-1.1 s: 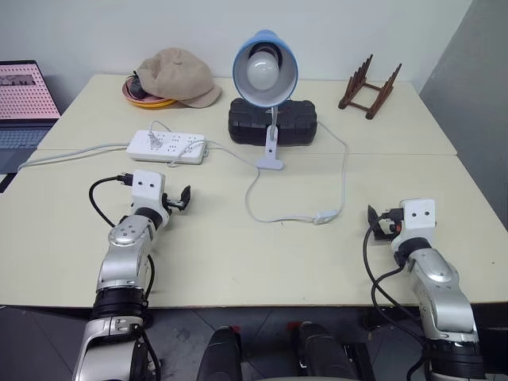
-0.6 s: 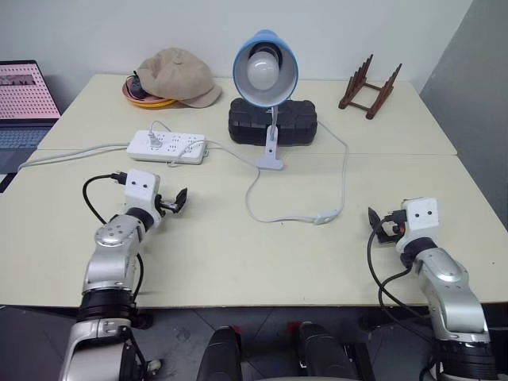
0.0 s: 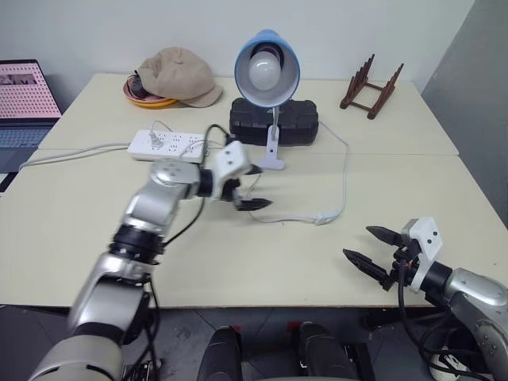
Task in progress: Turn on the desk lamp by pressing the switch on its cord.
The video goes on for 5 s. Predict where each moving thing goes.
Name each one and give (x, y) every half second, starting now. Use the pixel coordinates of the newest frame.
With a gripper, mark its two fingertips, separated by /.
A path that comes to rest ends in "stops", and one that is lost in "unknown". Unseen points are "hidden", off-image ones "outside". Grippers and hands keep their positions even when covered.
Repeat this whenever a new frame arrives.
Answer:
white inline cord switch: (326, 217) (323, 216) (322, 216) (326, 217) (321, 217) (311, 214) (302, 212) (301, 216) (301, 219) stops
left gripper: (272, 202)/(263, 171) (316, 225)/(310, 192) (283, 221)/(276, 184) (278, 237)/(270, 199) (282, 235)/(273, 199) (293, 230)/(282, 201) (304, 225)/(291, 203) (305, 224)/(292, 207) (303, 221)/(293, 209) (304, 226)/(294, 213) (305, 229)/(295, 216)
right gripper: (343, 250)/(366, 228) (355, 249)/(386, 234) (332, 226)/(341, 195) (329, 232)/(327, 206) (323, 230)/(322, 212) (314, 229)/(316, 213) (305, 228)/(310, 214) (305, 232)/(310, 218) (304, 235)/(310, 221) stops

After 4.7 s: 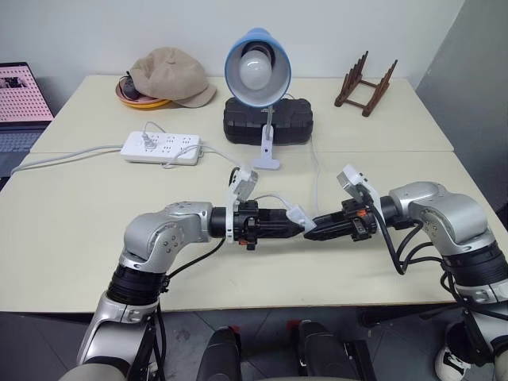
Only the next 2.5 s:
white inline cord switch: (301, 220) (302, 221) (303, 222) (304, 224) (300, 216) (298, 206)
left gripper: (305, 229)/(294, 214) (305, 229)/(296, 216) (305, 228)/(298, 219) (305, 229)/(298, 221) (285, 233)/(275, 217) (262, 232)/(247, 207)
right gripper: (303, 237)/(310, 221) (304, 238)/(310, 223) (306, 240)/(311, 224) (306, 243)/(312, 226) (303, 232)/(308, 218) (300, 218)/(305, 207)

